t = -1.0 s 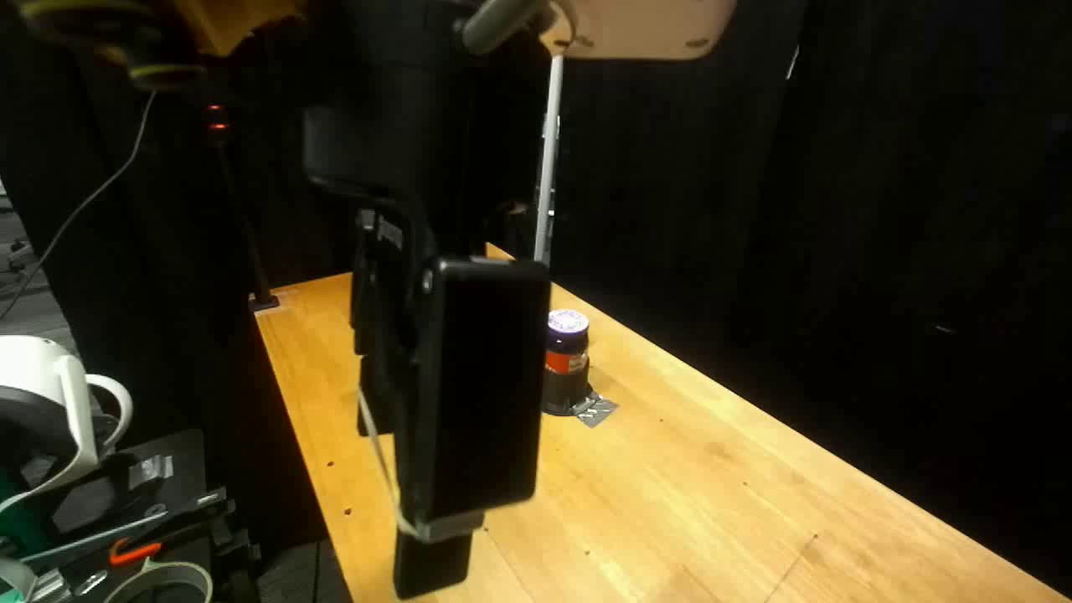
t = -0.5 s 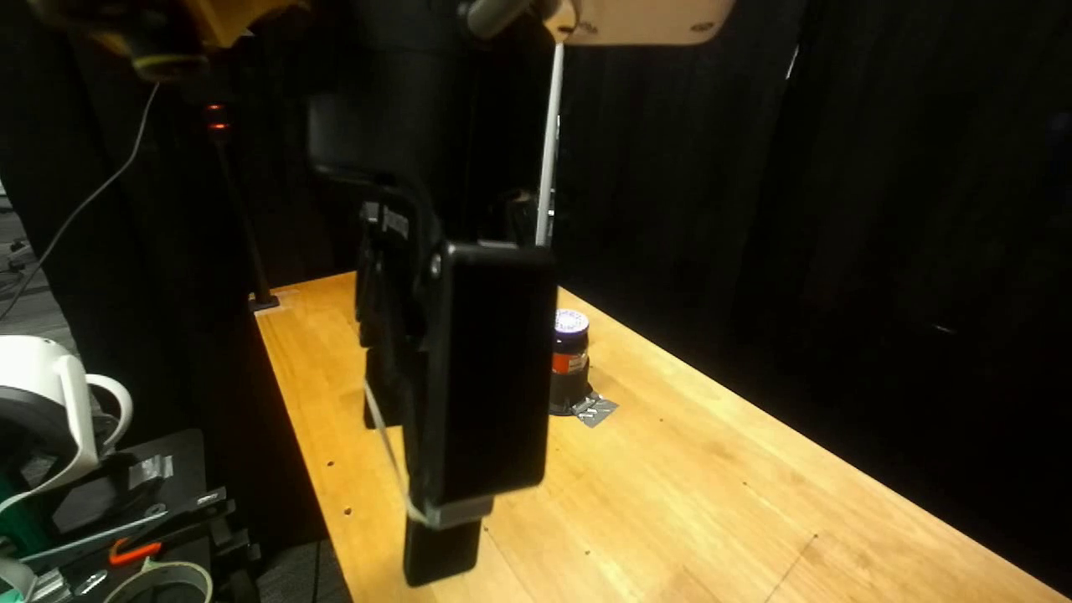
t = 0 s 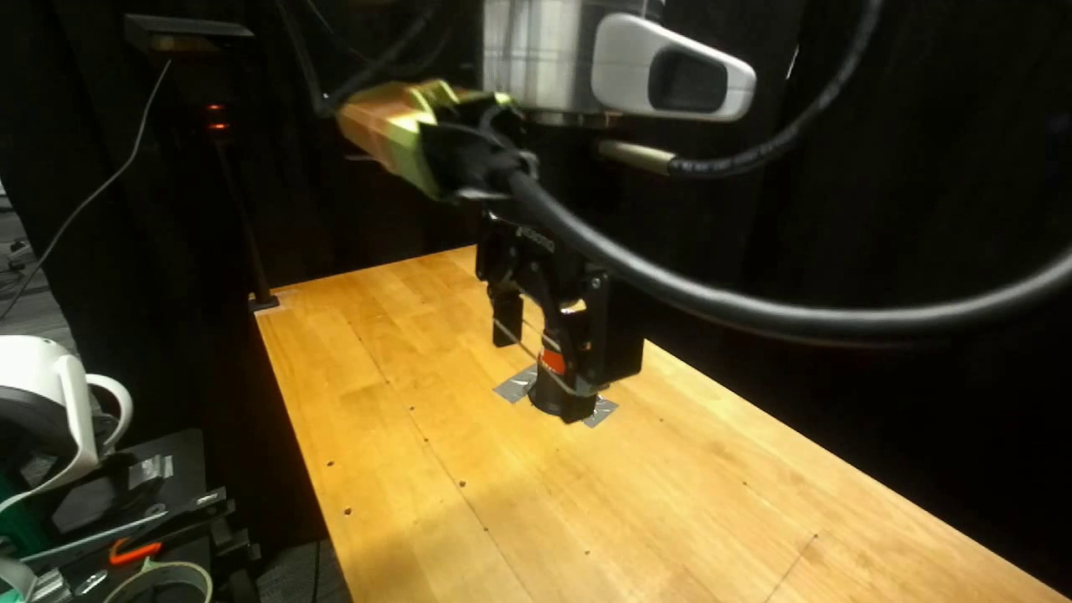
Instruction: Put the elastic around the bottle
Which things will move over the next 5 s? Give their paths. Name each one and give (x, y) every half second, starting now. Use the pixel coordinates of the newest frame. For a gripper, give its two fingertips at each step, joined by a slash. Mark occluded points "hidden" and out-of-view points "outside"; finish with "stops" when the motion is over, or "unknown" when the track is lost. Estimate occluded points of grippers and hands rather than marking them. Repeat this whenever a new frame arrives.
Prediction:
thin beige elastic band: (541, 357) (593, 329) (620, 326) (606, 313) (581, 322) (565, 331) (557, 339) (559, 347) stops
gripper: (570, 424)/(505, 353) (620, 365)/(563, 319) (642, 361)/(592, 323) (627, 341)/(583, 308) (599, 350)/(557, 318) (582, 356)/(537, 328) (571, 368)/(524, 342) (573, 369)/(535, 350) (551, 370)/(540, 364) (544, 390)/(536, 385) (568, 361)/(560, 356)

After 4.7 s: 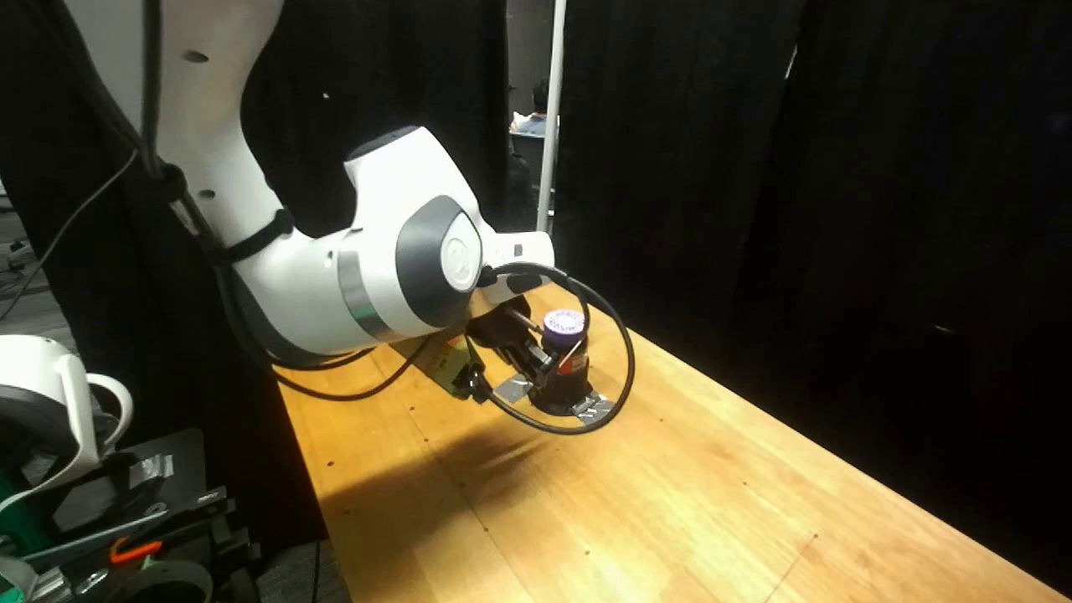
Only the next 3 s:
gripper: (544, 389)/(535, 384) (557, 360)/(548, 355) (506, 377)/(498, 372) (538, 331)/(533, 328) (557, 363)/(539, 354) (552, 390)/(508, 368) (529, 428)/(484, 402)

